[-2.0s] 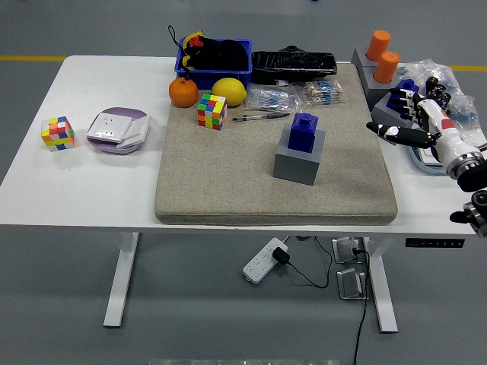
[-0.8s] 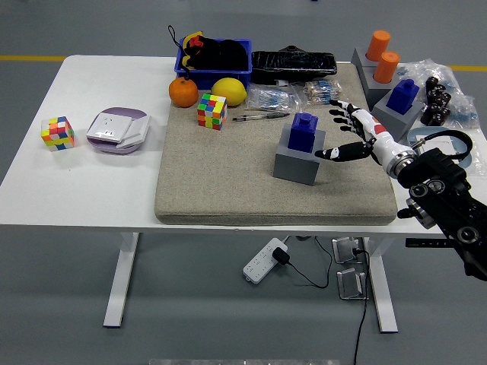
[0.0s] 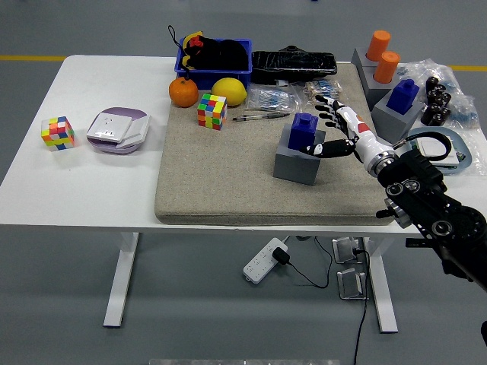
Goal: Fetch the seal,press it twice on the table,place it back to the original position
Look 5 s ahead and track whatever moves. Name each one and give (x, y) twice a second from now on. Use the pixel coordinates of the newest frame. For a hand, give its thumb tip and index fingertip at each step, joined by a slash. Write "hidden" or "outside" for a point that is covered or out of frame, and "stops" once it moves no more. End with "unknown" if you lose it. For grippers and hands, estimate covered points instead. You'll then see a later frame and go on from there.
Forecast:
blue square seal: (303, 135) (303, 135) (303, 135) (303, 135) (303, 134) (307, 127) (329, 113) (363, 124) (367, 149) (359, 165) (355, 170)
five-fingered robot hand: (301, 149)/(317, 97) (294, 149)/(306, 103) (298, 147)/(303, 106) (299, 146)/(301, 109) (301, 143)/(300, 111) (306, 135)/(304, 103) (327, 123)/(328, 88) (361, 134)/(367, 100) (364, 158)/(369, 127) (357, 172)/(360, 143) (353, 179)/(355, 149)

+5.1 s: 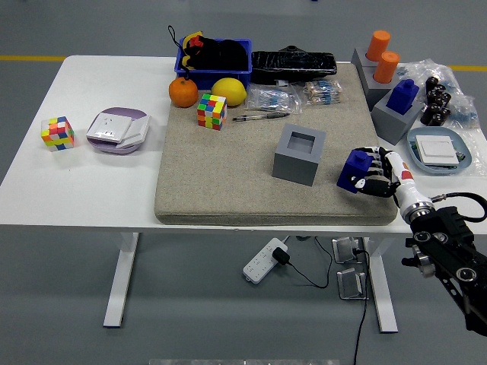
blue square seal: (355, 171) (355, 173) (362, 147) (351, 118) (326, 116) (311, 126) (304, 130) stops
five-fingered robot hand: (352, 179)/(355, 150) (352, 181)/(355, 152) (359, 156)/(364, 125) (348, 129)/(352, 94) (325, 128)/(325, 94) (310, 136)/(309, 103) (303, 140)/(301, 107) stops

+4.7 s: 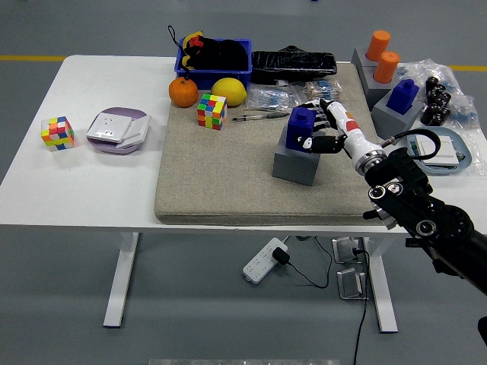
five-fingered robot hand: (299, 139)/(298, 107) (302, 140)/(299, 108) (302, 144)/(299, 112) (301, 144)/(298, 112) (300, 144)/(297, 112) (297, 145)/(296, 111) (293, 150)/(298, 109) (293, 152)/(302, 104) (300, 146)/(317, 100) (318, 135)/(345, 96) (364, 123)/(396, 91)

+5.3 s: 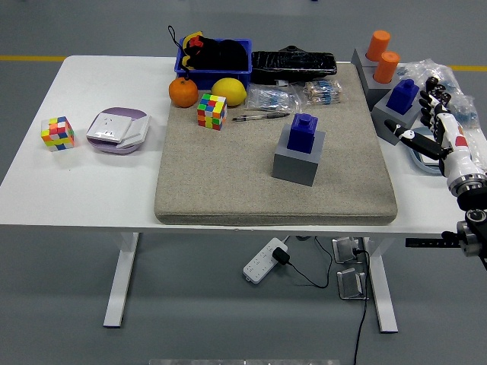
five-fingered robot hand: (386, 122)/(421, 93) (399, 124)/(428, 101) (394, 132)/(422, 106) (394, 132)/(422, 106) (396, 132)/(424, 106) (397, 131)/(426, 105) (398, 130)/(427, 104) stops

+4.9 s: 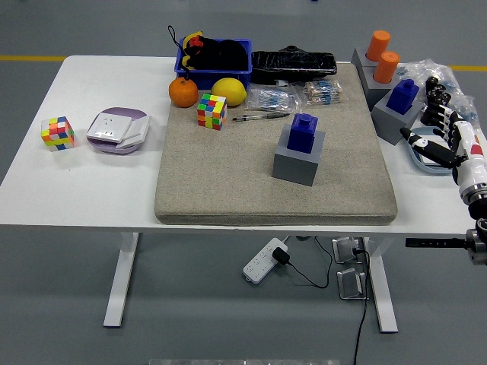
five-fingered robot hand: (402, 129)/(429, 103) (401, 132)/(428, 106) (403, 132)/(430, 106) (404, 131)/(431, 104) (406, 129)/(432, 103) (409, 128)/(436, 101) (411, 125)/(438, 100) (412, 125)/(439, 99) (412, 125)/(438, 100) (414, 125)/(441, 99) (416, 122)/(443, 95)

